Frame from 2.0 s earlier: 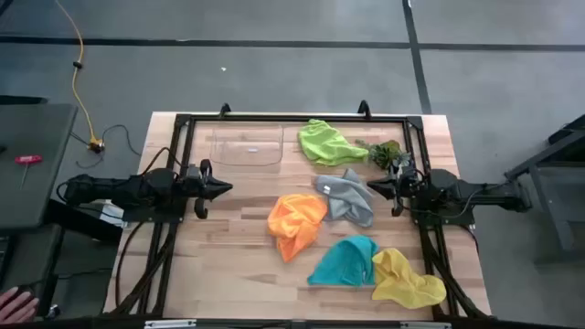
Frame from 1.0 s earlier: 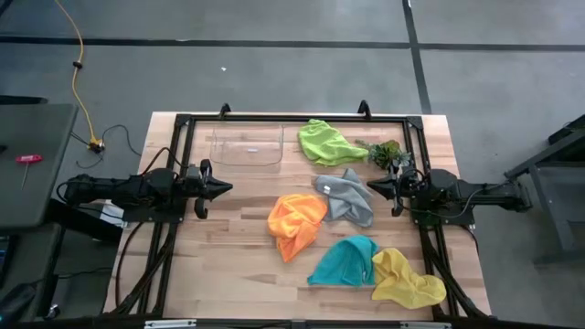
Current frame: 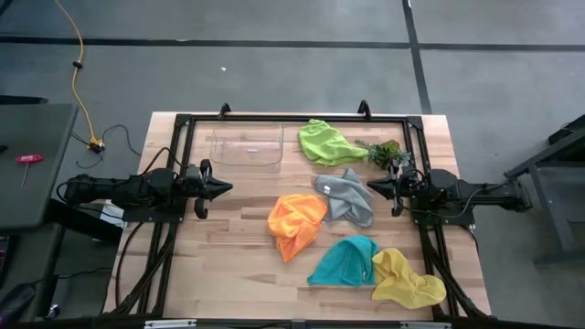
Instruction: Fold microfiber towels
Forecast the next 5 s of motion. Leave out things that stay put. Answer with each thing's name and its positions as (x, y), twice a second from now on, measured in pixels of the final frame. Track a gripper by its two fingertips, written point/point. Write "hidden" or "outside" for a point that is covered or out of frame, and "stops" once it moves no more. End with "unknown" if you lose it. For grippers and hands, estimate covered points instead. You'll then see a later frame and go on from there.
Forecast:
robot's left gripper: (232, 187)/(232, 187) (222, 167)/(222, 167) (264, 169)/(264, 169) (264, 172)/(264, 172) (253, 169)/(253, 169) stops
robot's right gripper: (366, 185)/(366, 185) (366, 185)/(366, 185) (366, 185)/(366, 185) (379, 165)/(379, 165) (335, 195)/(335, 192) (311, 218)/(313, 213) (306, 228)/(307, 223) (303, 232)/(304, 227) (305, 237)/(304, 231) (308, 235)/(307, 229) (313, 242)/(312, 235)

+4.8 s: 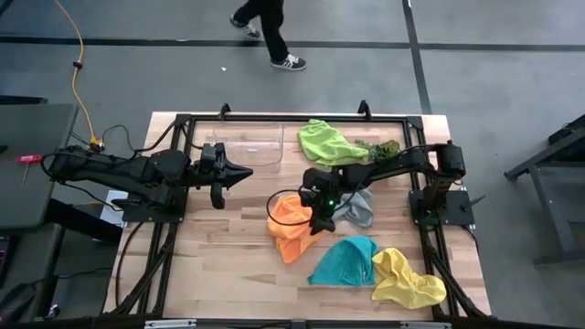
orange microfiber towel: (295, 225) (295, 225) (296, 227) (297, 227) (297, 227) (297, 227) (297, 227) (296, 225) (296, 222) (297, 220) (307, 214)
robot's left gripper: (253, 171)/(253, 171) (253, 171)/(253, 171) (253, 171)/(253, 171) (253, 171)/(253, 171) (253, 172)/(253, 172) (253, 172)/(253, 172) (253, 172)/(253, 172) (253, 171)/(253, 171) (250, 157)/(251, 160) (261, 184)/(263, 194) (280, 202)/(282, 212)
robot's right gripper: (312, 237)/(311, 230) (315, 247)/(313, 239) (322, 255)/(321, 247) (330, 258)/(326, 247) (329, 255)/(326, 248) (330, 257)/(328, 251) (326, 254)/(326, 253) (321, 240)/(321, 240) (299, 206)/(299, 206) (308, 200)/(308, 200) (335, 173)/(335, 173)

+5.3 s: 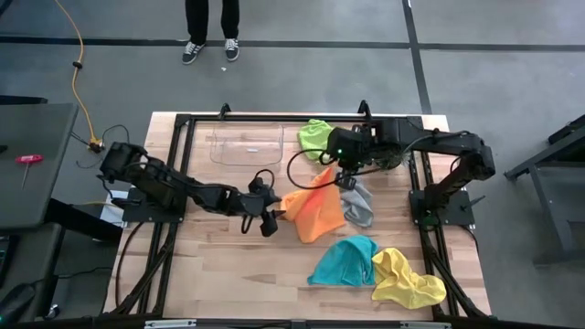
robot's left gripper: (282, 201)/(285, 211) (302, 213)/(302, 217) (298, 201)/(298, 202) (286, 178)/(286, 178) (295, 214)/(295, 214) (297, 200)/(297, 200) (278, 192)/(278, 192) (281, 192)/(281, 192) (267, 201)/(271, 209) (271, 185)/(279, 195) (276, 189)/(277, 190)
robot's right gripper: (341, 162)/(341, 162) (340, 157)/(340, 157) (339, 158)/(339, 158) (343, 160)/(343, 160) (343, 160)/(343, 160) (343, 160)/(343, 160) (358, 165)/(358, 165) (363, 181)/(363, 181) stops

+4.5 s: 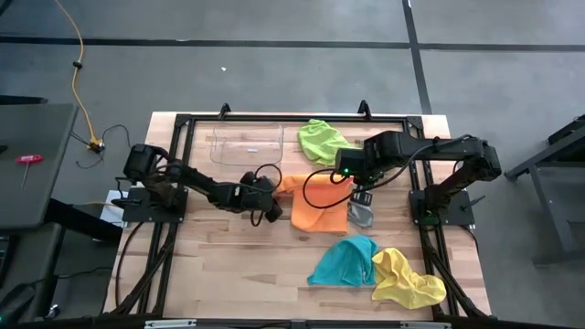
orange microfiber towel: (319, 200) (313, 199) (300, 195) (264, 184) (251, 182) (254, 201) (261, 215) (262, 228) (263, 228) stops
robot's left gripper: (271, 185)/(279, 195) (276, 189)/(277, 190) (243, 180)/(243, 180) (196, 168)/(196, 168) (187, 174)/(187, 174) (204, 209)/(204, 209) (204, 255)/(204, 255) (202, 275)/(202, 275) (205, 234)/(205, 234) (209, 221)/(209, 221) (212, 214)/(212, 214)
robot's right gripper: (359, 180)/(359, 180) (359, 179)/(359, 179) (340, 169)/(340, 169) (308, 165)/(308, 165) (307, 164)/(307, 164) (319, 201)/(319, 201) (319, 234)/(319, 234) (322, 255)/(322, 255) (318, 220)/(318, 220) (318, 209)/(318, 209) (319, 207)/(319, 207)

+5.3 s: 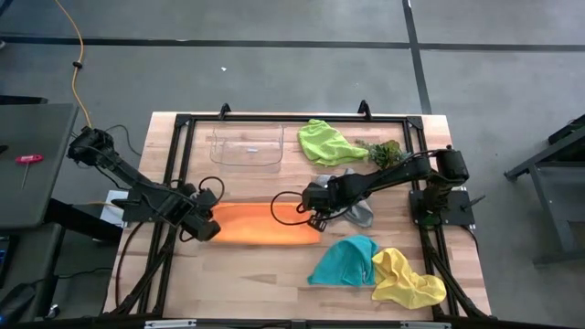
orange microfiber towel: (263, 223) (263, 222) (263, 222) (263, 222) (263, 222) (263, 222) (263, 222) (264, 222) (276, 221) (278, 220) (270, 221)
robot's left gripper: (210, 209)/(212, 212) (209, 202)/(213, 209) (212, 206)/(216, 213) (212, 205)/(216, 212) (228, 202)/(229, 209) stops
robot's right gripper: (319, 207)/(319, 207) (318, 204)/(318, 204) (318, 202)/(318, 202) (324, 197)/(331, 187) (319, 226)/(330, 221) (312, 229)/(325, 227) (307, 230)/(320, 230) (313, 228)/(317, 228) (326, 217)/(326, 217) (327, 211)/(327, 211) (289, 221)/(289, 221)

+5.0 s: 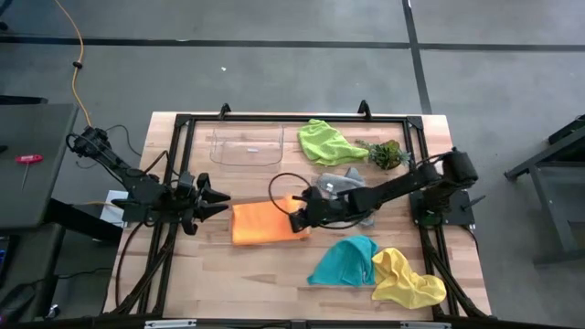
robot's left gripper: (230, 199)/(228, 206) (223, 226)/(222, 231) (222, 228)/(221, 232) (222, 227)/(221, 232) (227, 235)/(225, 241) (238, 256)/(239, 263) (238, 263)/(247, 267) (245, 252)/(254, 253) (245, 254)/(254, 255) (248, 249)/(257, 249) (251, 250)/(256, 250)
robot's right gripper: (289, 221)/(289, 221) (263, 223)/(263, 223) (262, 223)/(262, 223) (245, 221)/(253, 218) (285, 210)/(296, 200) (315, 198)/(326, 186) (313, 196)/(323, 183) stops

